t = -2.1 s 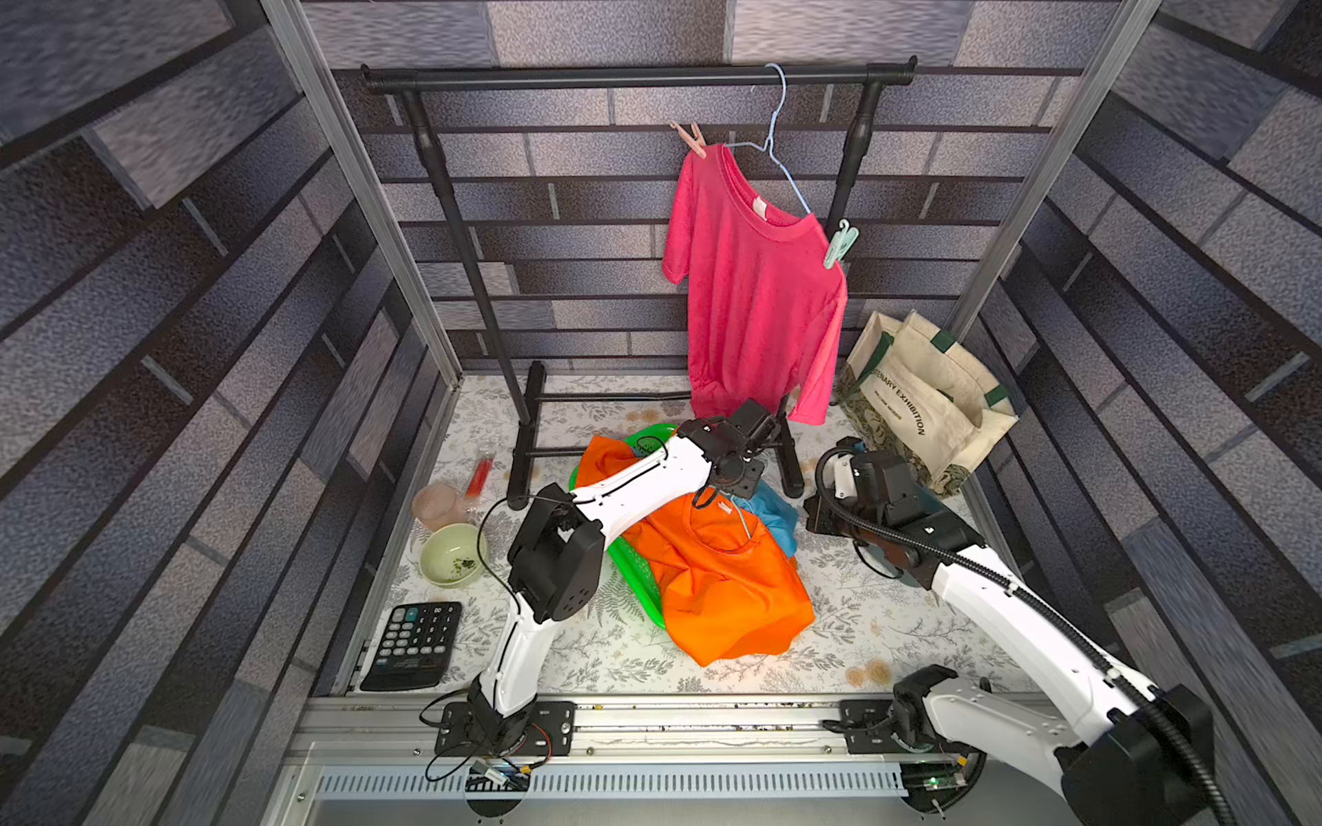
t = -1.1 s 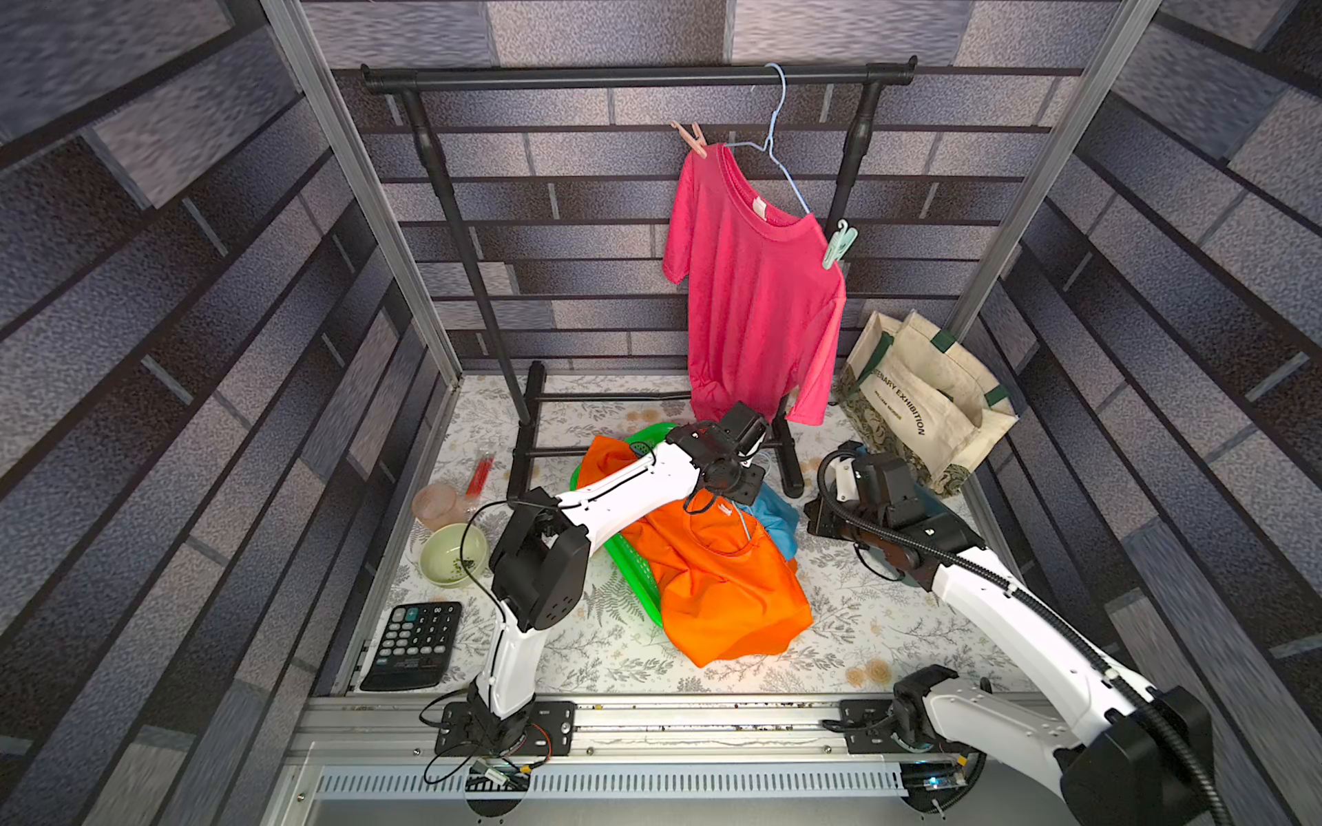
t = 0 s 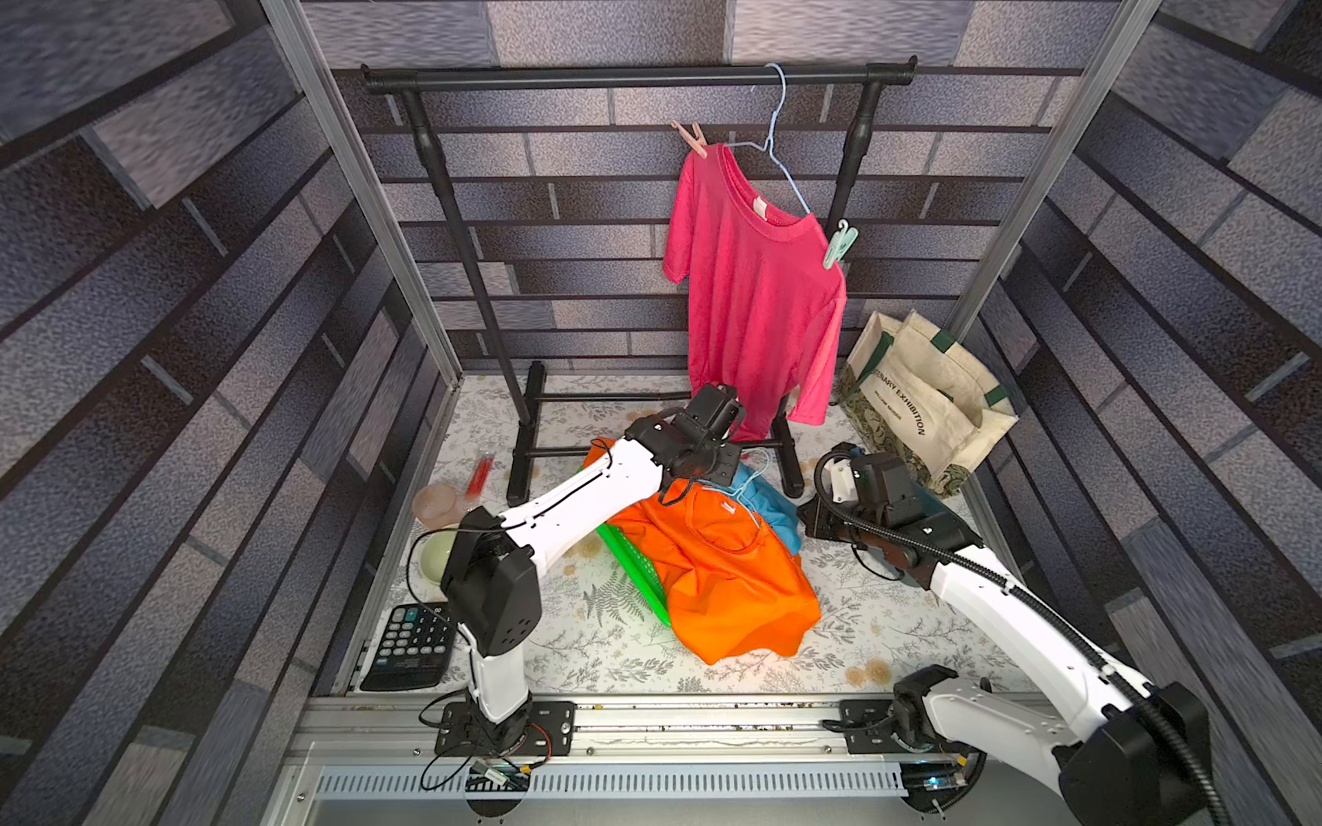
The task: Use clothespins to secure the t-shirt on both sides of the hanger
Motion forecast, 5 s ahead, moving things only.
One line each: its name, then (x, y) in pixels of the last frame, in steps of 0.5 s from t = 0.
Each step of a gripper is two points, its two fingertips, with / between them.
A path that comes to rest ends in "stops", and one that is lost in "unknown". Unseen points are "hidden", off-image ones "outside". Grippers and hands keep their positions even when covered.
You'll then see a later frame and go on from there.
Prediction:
orange t-shirt: (715, 564) (715, 564) (715, 564) (715, 564) (723, 558) (733, 549) (721, 504) (699, 430) (682, 419) (666, 472) (653, 475)
white wire hanger: (723, 518) (723, 518) (723, 518) (723, 516) (729, 510) (724, 490) (687, 425) (653, 351) (634, 352) (630, 414) (617, 418)
robot's left gripper: (720, 460)/(722, 461) (714, 492)/(732, 498) (738, 478)/(750, 483) (748, 469)/(761, 473) (756, 466)/(760, 468) (740, 438)/(742, 439) (675, 377)/(678, 378) (608, 255)/(612, 256) (655, 332)/(658, 334) (600, 362)/(603, 363) (588, 372)/(591, 372)
robot's right gripper: (798, 511)/(801, 511) (780, 517)/(783, 518) (780, 518)/(783, 518) (780, 519)/(782, 519) (780, 517)/(782, 518) (789, 515)/(791, 516) (808, 461)/(819, 461) (875, 472)/(895, 478) (871, 516)/(897, 530) (867, 516)/(894, 535) (869, 510)/(878, 517)

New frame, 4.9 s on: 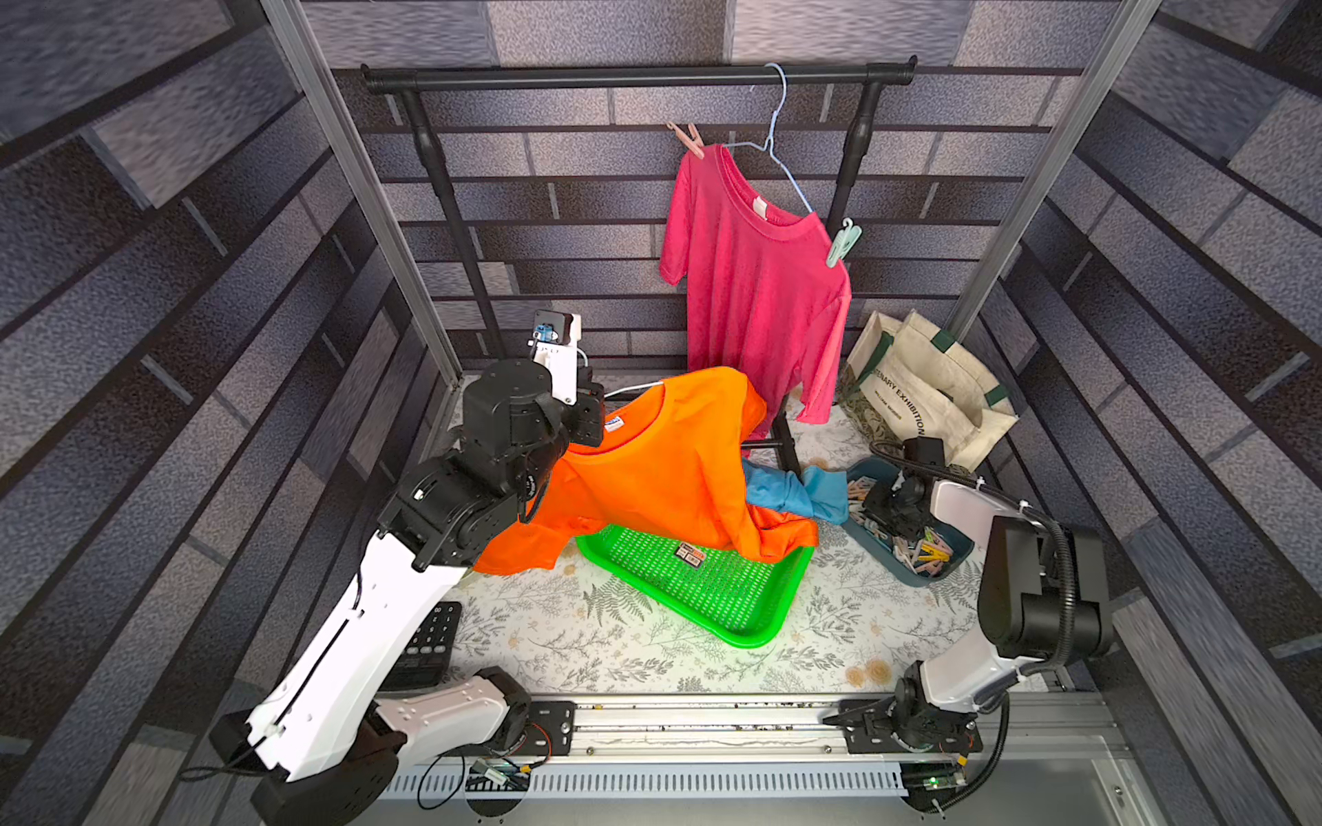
orange t-shirt: (653, 475) (653, 477) (660, 479) (665, 481) (666, 482) (672, 484) (673, 486) (673, 487) (671, 489) stops
white wire hanger: (616, 417) (624, 419) (634, 421) (642, 423) (646, 422) (651, 424) (653, 425) (655, 425) (660, 429) (664, 433) (664, 446)
pale mint clothespin: (894, 522) (892, 508) (856, 571) (826, 619) (826, 619) (825, 617) stops
robot's left gripper: (588, 372)/(591, 372) (595, 374)/(598, 374) (606, 376)/(609, 377) (618, 380)/(622, 381) (623, 377)/(627, 378) (627, 379)/(632, 380) (632, 380)/(637, 381) (630, 380)/(635, 381) (637, 383)/(642, 384) (651, 391)/(656, 392) (648, 390)/(654, 393)
robot's right gripper: (868, 513)/(877, 520) (882, 498)/(891, 505) (831, 591)/(842, 596) (822, 607)/(851, 622) (824, 611)/(846, 622) (827, 603)/(849, 610) (822, 603)/(829, 606) (818, 547)/(819, 547) (823, 471)/(823, 471) (810, 441)/(810, 441) (815, 594)/(845, 608)

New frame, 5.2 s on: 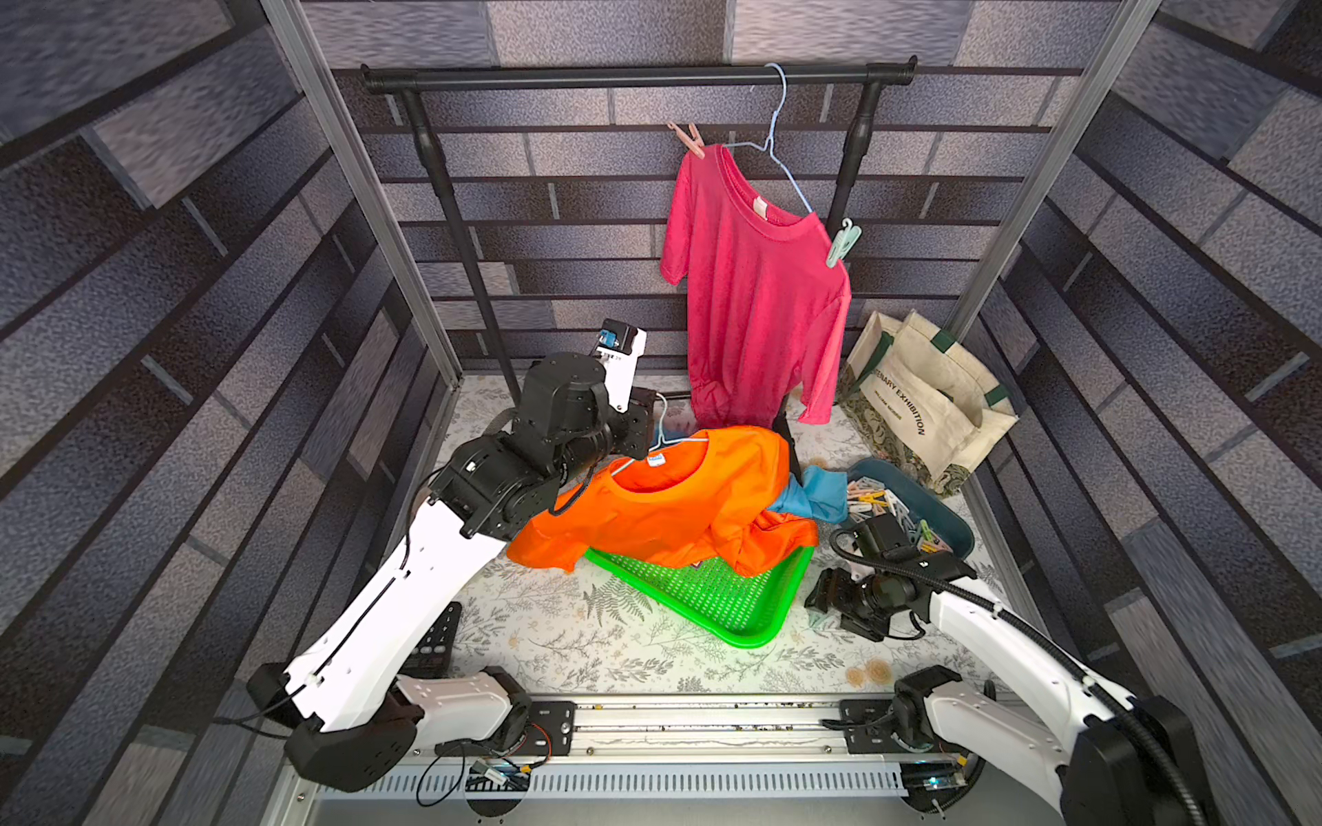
orange t-shirt: (673, 504) (686, 516) (686, 516) (686, 516) (682, 516) (673, 515) (665, 514) (664, 504) (670, 487) (675, 469) (682, 466)
white wire hanger: (663, 454) (655, 485) (655, 485) (655, 485) (653, 482) (649, 473) (644, 464) (651, 448) (666, 426) (680, 405) (682, 400)
pale mint clothespin: (818, 609) (818, 609) (825, 611) (831, 594) (828, 555) (817, 530) (806, 504) (803, 470) (806, 431) (809, 392) (805, 367)
robot's left gripper: (647, 394)/(654, 396) (646, 394)/(654, 397) (617, 394)/(675, 412) (605, 413)/(658, 423) (606, 459)/(638, 460) (633, 469)/(642, 468) (641, 448)/(644, 448) (625, 400)/(627, 400) (627, 362)/(630, 363) (640, 333)/(642, 333) (653, 353)/(655, 354)
robot's right gripper: (806, 606)/(839, 624) (806, 595)/(829, 607) (826, 597)/(847, 605) (832, 591)/(838, 593) (828, 536)/(833, 538) (826, 533)/(831, 534) (814, 505)/(818, 506) (795, 430)/(797, 430) (805, 353)/(805, 351) (814, 362)/(814, 360) (821, 348)/(822, 344)

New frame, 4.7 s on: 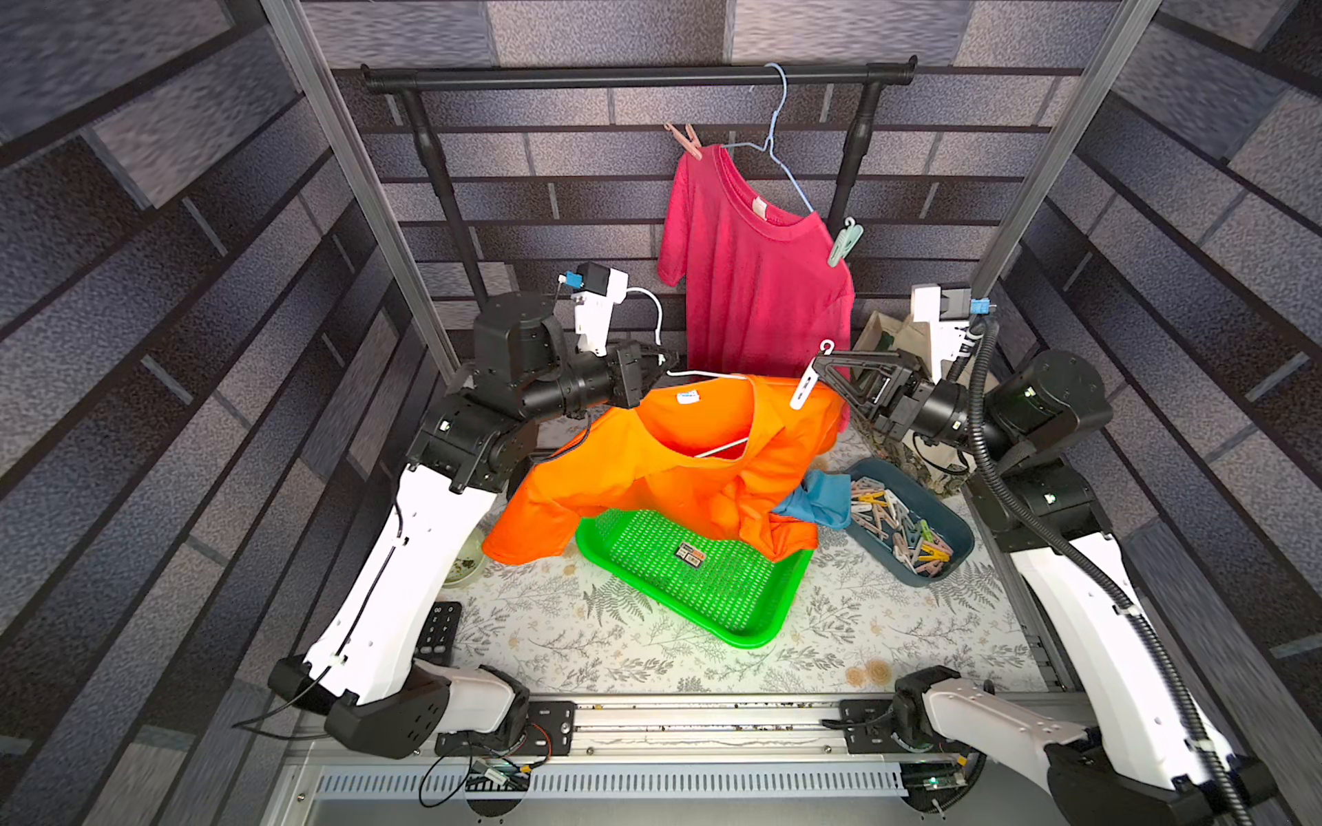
white wire hanger: (686, 396) (679, 402) (678, 403) (678, 404) (680, 407) (682, 407) (681, 407) (669, 409) (661, 414) (671, 397) (688, 385)
pale mint clothespin: (810, 376) (801, 360) (791, 375) (796, 374) (802, 361) (789, 376) (790, 378) (773, 378) (758, 383) (759, 352) (765, 326)
robot's left gripper: (673, 354)/(675, 354) (659, 358)/(661, 359) (662, 361)/(664, 362) (664, 359)/(666, 360) (667, 363)/(669, 364) (669, 363)/(670, 364) (668, 360)/(670, 361) (648, 360)/(650, 360) (639, 378)/(641, 378) (652, 373)/(654, 374) (679, 356)/(682, 356)
robot's right gripper: (817, 360)/(817, 357) (810, 341)/(811, 338) (800, 349)/(800, 346) (795, 363)/(794, 361) (804, 342)/(804, 339) (792, 370)/(791, 367) (798, 410)/(799, 391) (814, 447)/(815, 443) (832, 411)/(835, 408) (832, 420)/(838, 415) (788, 436)/(789, 439)

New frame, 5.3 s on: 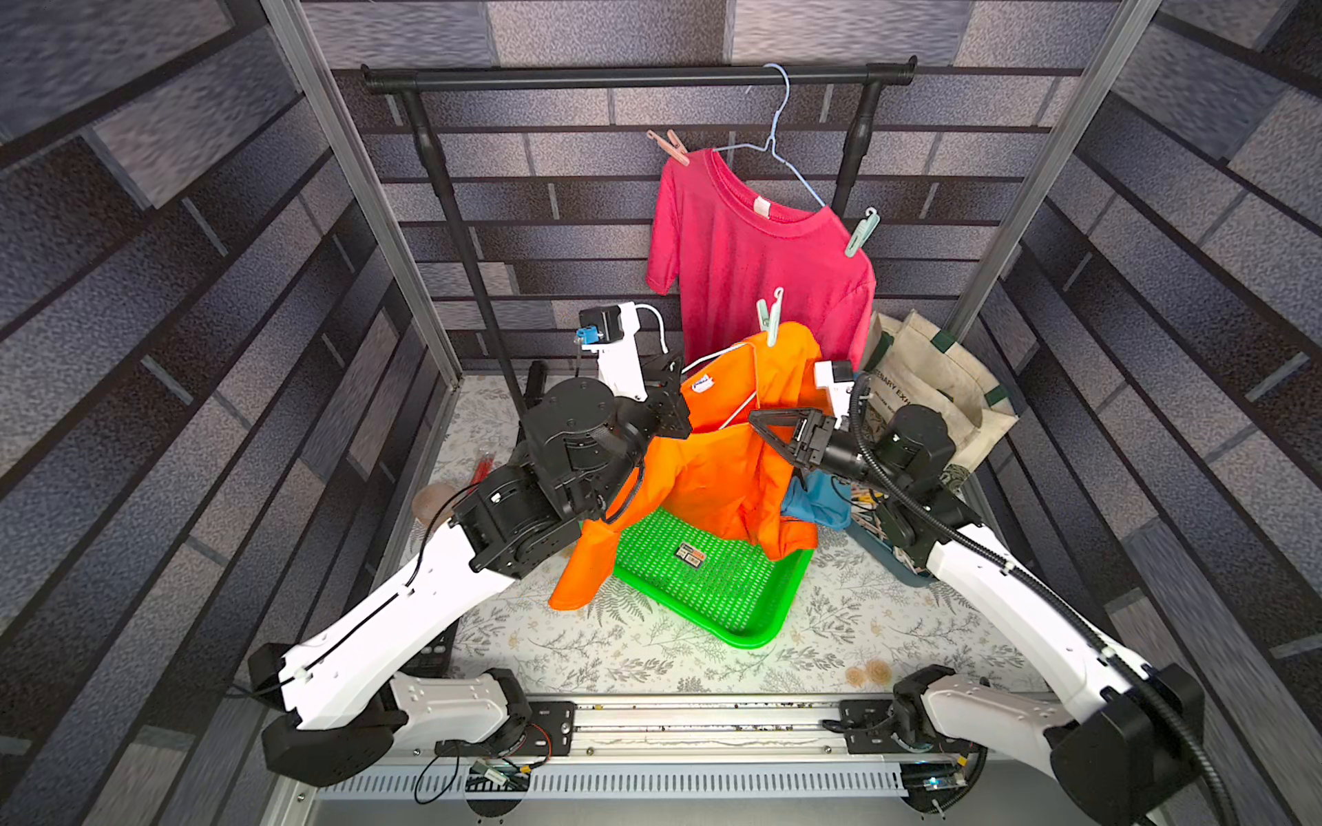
orange t-shirt: (702, 454) (708, 458) (705, 456) (701, 451) (698, 448) (690, 448) (678, 439) (666, 430) (654, 439) (650, 446) (653, 450)
white wire hanger: (700, 384) (701, 389) (681, 393) (663, 394) (659, 392) (651, 388) (625, 381) (597, 372) (582, 373) (584, 374) (598, 374)
pale mint clothespin: (770, 318) (756, 318) (719, 313) (695, 308) (692, 308) (686, 304) (640, 292) (592, 280) (567, 290) (566, 294) (586, 291)
robot's left gripper: (679, 353)/(682, 353) (686, 361)/(692, 361) (643, 362)/(709, 365) (573, 389)/(630, 394) (620, 377)/(632, 377) (612, 363)/(615, 363) (564, 347)/(568, 345) (552, 336)/(555, 334) (538, 334)/(541, 332) (539, 337)/(542, 335) (562, 338)/(565, 336)
robot's right gripper: (749, 416)/(752, 424) (715, 397)/(715, 398) (709, 394)/(709, 394) (695, 395)/(695, 396) (699, 390)/(699, 391) (711, 401)/(707, 412) (662, 500)/(677, 492) (609, 538)/(611, 537) (602, 597)/(605, 592) (786, 484)/(819, 479) (852, 535)/(884, 550)

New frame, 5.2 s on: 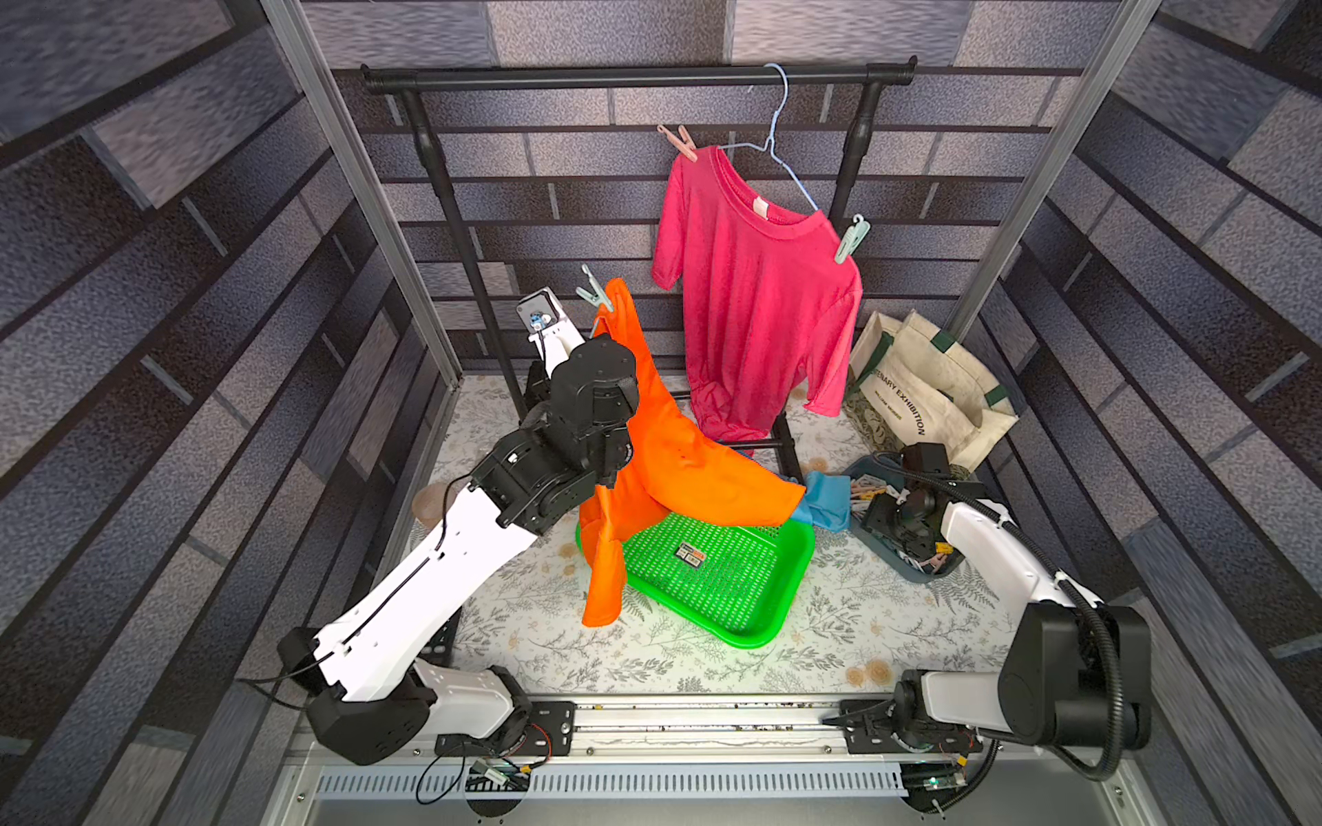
robot's right gripper: (866, 526)/(898, 544) (878, 517)/(913, 539) (880, 521)/(888, 527) (889, 510)/(898, 517) (886, 521)/(894, 526) (875, 523)/(898, 538) (887, 519)/(887, 519) (883, 507)/(910, 522) (875, 514)/(895, 526) (877, 510)/(882, 513) (893, 513)/(894, 513)

